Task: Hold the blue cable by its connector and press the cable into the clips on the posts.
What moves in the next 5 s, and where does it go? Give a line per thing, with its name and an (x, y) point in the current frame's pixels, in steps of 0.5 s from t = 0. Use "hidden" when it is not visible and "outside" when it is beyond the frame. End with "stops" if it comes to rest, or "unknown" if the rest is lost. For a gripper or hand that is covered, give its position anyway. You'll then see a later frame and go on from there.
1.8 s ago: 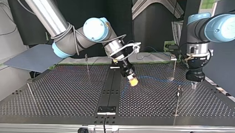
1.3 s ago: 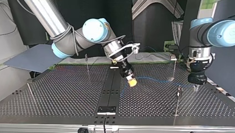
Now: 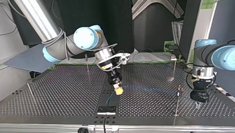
blue cable: (163, 89) (162, 90) (161, 91) (159, 92) (157, 93) stops
robot's left gripper: (199, 107) (200, 107) (200, 107) (198, 104) (195, 95) (186, 82) (191, 84) (188, 83) (186, 83) stops
robot's right gripper: (120, 89) (115, 91) (113, 93) (113, 93) (113, 93) (114, 92) (114, 92) stops

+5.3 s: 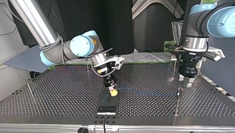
robot's left gripper: (186, 83) (185, 83) (181, 80) (170, 80) (170, 86) (157, 87) (155, 90) (166, 92) (164, 95) (160, 94) (161, 95)
robot's right gripper: (115, 91) (115, 91) (115, 87) (116, 85) (115, 86) (116, 85) (116, 85) stops

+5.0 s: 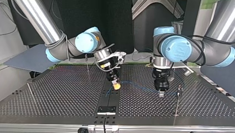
blue cable: (154, 90) (155, 90) (155, 84) (156, 79) (155, 74) (153, 69) (150, 64) (148, 64) (144, 65) (142, 62) (140, 57)
robot's left gripper: (161, 95) (162, 93) (153, 85) (149, 78) (143, 68) (137, 56) (130, 47) (121, 45) (113, 47) (110, 45) (112, 40)
robot's right gripper: (118, 84) (119, 83) (118, 77) (111, 72) (111, 63) (106, 56) (103, 49) (100, 41) (94, 43) (87, 45) (82, 44)

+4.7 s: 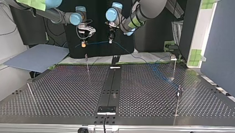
blue cable: (142, 59) (139, 56) (137, 53) (134, 54) (132, 58) (130, 58) (129, 57) (128, 57) (128, 58) (127, 61) (127, 64)
robot's left gripper: (111, 43) (111, 39) (106, 41) (101, 46) (100, 46) (96, 50) (96, 51) (95, 51) (94, 53) (95, 53) (95, 55)
robot's right gripper: (85, 44) (81, 44) (77, 45) (75, 49) (74, 50) (71, 51) (68, 53) (65, 53) stops

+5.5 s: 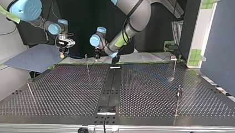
blue cable: (126, 66) (127, 60) stops
robot's left gripper: (97, 61) (98, 62) (98, 62) (100, 60) (98, 53) (90, 47) (90, 52) (92, 51) (91, 53) (91, 53) (92, 50)

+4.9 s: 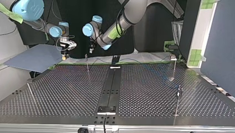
blue cable: (127, 59) (127, 59) (127, 60) (127, 59) (127, 59) (127, 59) (127, 59) (127, 59) (126, 62) (125, 64) (124, 65)
robot's left gripper: (92, 51) (90, 51) (89, 54) (87, 51) (89, 49) (91, 46) (95, 42) (100, 41) (108, 36) (111, 31) (112, 29)
robot's right gripper: (66, 58) (65, 57) (65, 57) (66, 57) (66, 57) (67, 58) (67, 58) (67, 58) (64, 62) (59, 66) (58, 66)

